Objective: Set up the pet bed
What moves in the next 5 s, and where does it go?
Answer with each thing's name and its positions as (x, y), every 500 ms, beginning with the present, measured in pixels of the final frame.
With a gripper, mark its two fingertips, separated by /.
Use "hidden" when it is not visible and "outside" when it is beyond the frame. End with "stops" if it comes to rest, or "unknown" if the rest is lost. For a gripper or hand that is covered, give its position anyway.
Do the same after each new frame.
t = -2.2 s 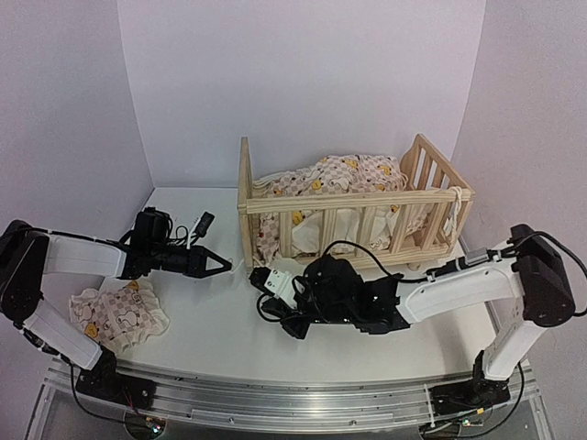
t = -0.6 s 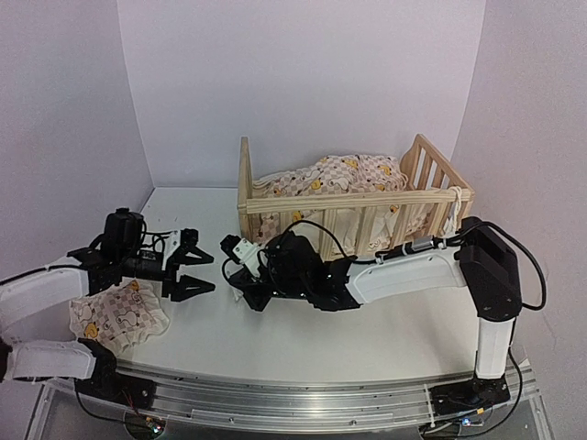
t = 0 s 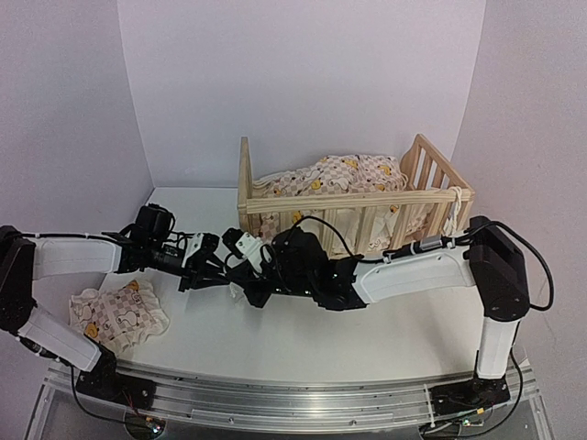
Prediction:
wooden pet bed frame: (353, 211) (353, 211) (353, 211) (353, 212) (354, 217) (355, 226) stops
large checkered mattress with white ties: (336, 203) (336, 203) (336, 203) (336, 204) (337, 209) (345, 216) stops
robot's left gripper: (231, 271)/(229, 280) (229, 265)/(229, 265) (223, 264)/(223, 264) (235, 244)/(235, 244) (253, 236)/(253, 236) (282, 275)/(282, 276) (243, 311)/(243, 311) (246, 287)/(245, 310) (247, 311)/(244, 325) (258, 330)/(252, 346) (259, 320)/(257, 335)
robot's right gripper: (229, 275)/(229, 275) (225, 265)/(238, 251) (225, 133)/(259, 130) (229, 195)/(259, 187) (230, 202)/(250, 198) (280, 228)/(301, 224) (278, 302)/(293, 286) (287, 358)/(297, 344) (288, 344)/(299, 332) (296, 341)/(308, 329) (305, 335)/(316, 323)

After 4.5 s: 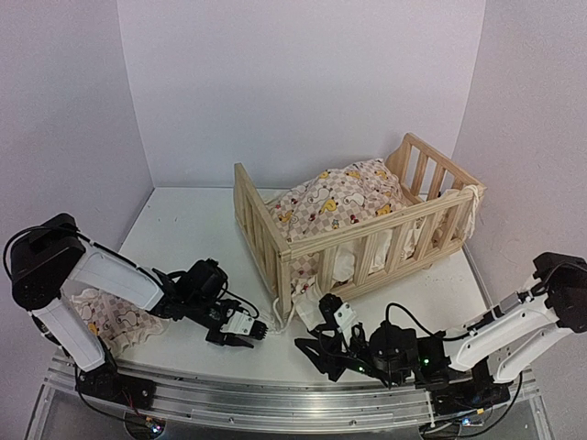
robot's left gripper: (258, 330)/(252, 346) (259, 320)/(257, 335) (258, 312)/(265, 332) (248, 317)/(265, 329) (246, 319)/(259, 333) (255, 324)/(261, 334) (254, 326)/(254, 326) (252, 315)/(252, 315) (259, 307)/(259, 307) (272, 309)/(272, 309) (289, 313)/(289, 313)
robot's right gripper: (296, 341)/(308, 329) (305, 335)/(316, 323) (312, 331)/(324, 320) (324, 324)/(336, 314) (326, 325)/(338, 315) (330, 320)/(343, 311) (325, 324)/(336, 316) (282, 321)/(295, 316) (287, 308)/(292, 308) (273, 316)/(273, 315) (269, 327)/(278, 320)

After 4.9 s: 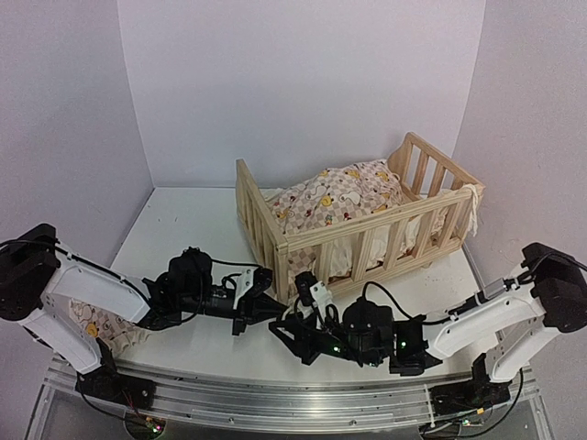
robot's left gripper: (287, 311)/(287, 311) (294, 320)/(294, 320) (298, 314)/(298, 314) (298, 314)/(298, 314) (298, 313)/(298, 313) (295, 305)/(295, 315) (261, 307)/(265, 326) (268, 313)/(278, 332) (281, 322)/(281, 322) (248, 285)/(248, 285) (212, 265)/(212, 265)
robot's right gripper: (270, 325)/(277, 320) (284, 334)/(302, 325) (342, 325)/(350, 323) (302, 320)/(309, 318) (293, 317)/(299, 315) (296, 319)/(296, 319) (292, 308)/(292, 308) (290, 307)/(290, 307) (290, 307)/(290, 307) (302, 297)/(302, 297) (328, 309)/(328, 309)

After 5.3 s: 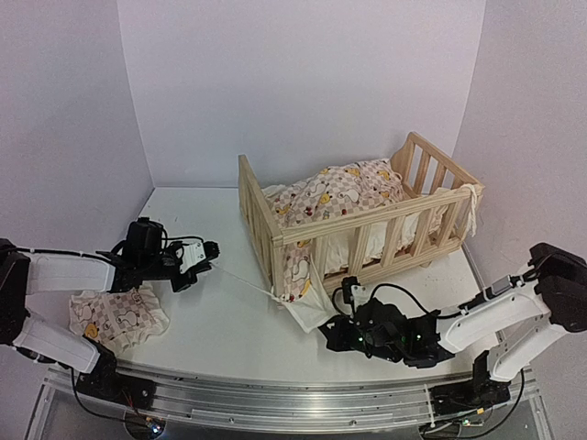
wooden pet bed frame: (355, 222) (355, 222) (355, 222) (355, 222) (355, 222) (355, 222) (355, 221) (354, 217) (309, 205) (296, 201) (288, 201)
large checkered mattress with white ties: (340, 218) (340, 219) (340, 219) (340, 219) (340, 219) (340, 219) (339, 218) (338, 216) (295, 196) (286, 192) (283, 192)
robot's left gripper: (209, 265)/(209, 265) (209, 265)/(209, 265) (230, 322)/(227, 335) (230, 311)/(221, 336) (262, 178)/(263, 214) (333, 204)/(335, 239) (326, 223)/(329, 249) (309, 218)/(311, 228) (235, 187)/(236, 199) (199, 146)/(202, 176) (258, 177)/(257, 207)
robot's right gripper: (321, 324)/(322, 324) (316, 329)/(316, 329) (295, 342)/(300, 342) (343, 327)/(361, 324) (429, 180)/(457, 180) (382, 188)/(412, 174) (444, 159)/(472, 162) (454, 172)/(474, 176) (445, 148)/(460, 156) (399, 148)/(417, 158) (383, 166)/(392, 171)

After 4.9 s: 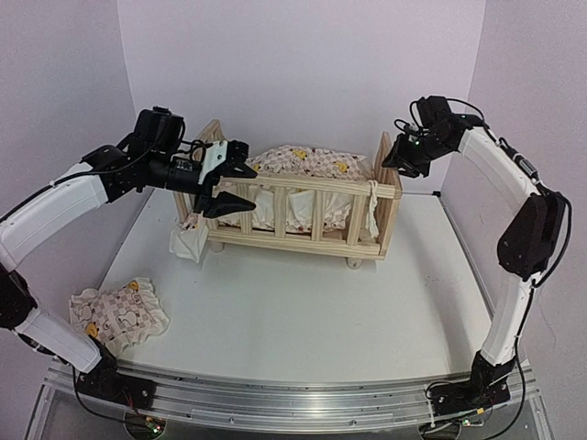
wooden pet bed frame: (289, 199) (280, 219) (237, 253) stops
large checkered mattress with white ties: (283, 190) (283, 207) (234, 241) (234, 243) (234, 242) (228, 235) (219, 225) (216, 227) (217, 229) (228, 233) (234, 244)
robot's left gripper: (255, 176)/(254, 206) (294, 200)/(290, 233) (296, 202)/(291, 233) (305, 218)/(300, 248) (297, 262)/(292, 282) (284, 208)/(285, 208) (284, 172)/(284, 172) (283, 177)/(283, 178) (284, 180)/(284, 180) (300, 201)/(300, 201) (302, 213)/(301, 221)
robot's right gripper: (383, 166)/(392, 172) (388, 198)/(396, 203) (343, 225)/(361, 232) (363, 179)/(394, 181) (314, 171)/(339, 167) (313, 172)/(335, 171) (299, 194)/(309, 197) (279, 235)/(294, 232) (287, 249)/(288, 249) (309, 234)/(310, 234) (320, 231)/(338, 225)

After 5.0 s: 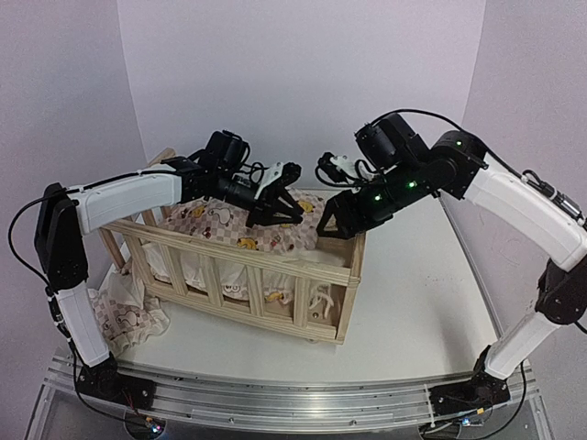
robot's left gripper: (302, 213)/(301, 221) (305, 212)/(302, 226) (297, 149)/(291, 177) (295, 225)/(278, 251) (314, 250)/(305, 274) (320, 289)/(300, 309) (321, 293)/(321, 294) (331, 266)/(331, 266) (336, 259)/(336, 259) (333, 277)/(333, 277) (335, 274)/(335, 274)
robot's right gripper: (320, 231)/(338, 225) (401, 236)/(414, 239) (371, 296)/(377, 301) (336, 302)/(344, 308) (336, 304)/(344, 310) (335, 304)/(343, 310) (335, 304)/(343, 309) (333, 303)/(343, 309) (342, 307)/(349, 306) (344, 311)/(350, 306) (342, 318)/(347, 310)

